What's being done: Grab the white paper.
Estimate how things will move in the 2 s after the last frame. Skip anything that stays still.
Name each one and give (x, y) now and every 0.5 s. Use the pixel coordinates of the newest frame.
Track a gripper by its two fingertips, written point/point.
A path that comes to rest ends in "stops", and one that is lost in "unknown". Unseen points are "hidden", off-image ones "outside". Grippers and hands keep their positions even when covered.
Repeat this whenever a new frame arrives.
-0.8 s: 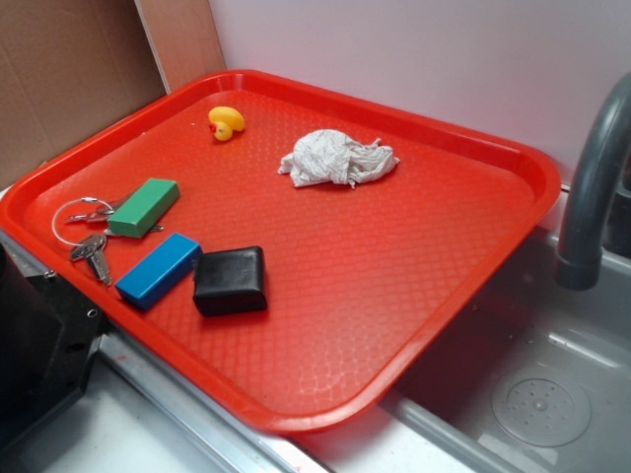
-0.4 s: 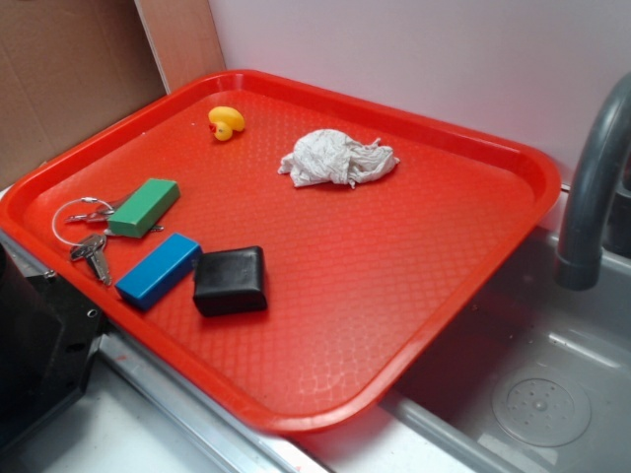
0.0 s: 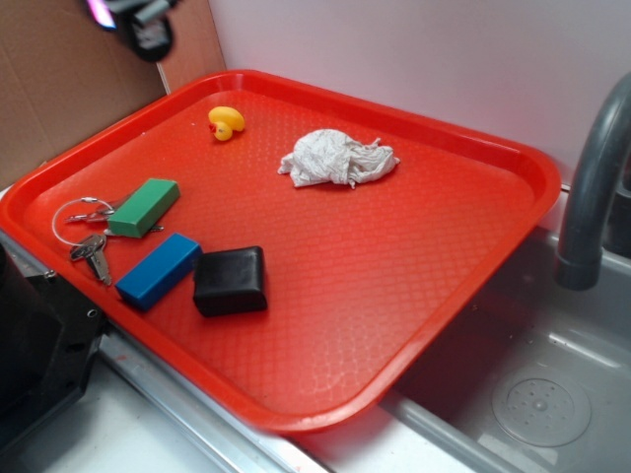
crumpled white paper: (336, 159) (337, 159) (339, 162) (269, 155) (142, 46)
robot's right gripper: (139, 39)/(174, 60) (281, 81)/(306, 109) (344, 150)/(355, 174) (302, 161)/(310, 173) (154, 38)/(166, 47)

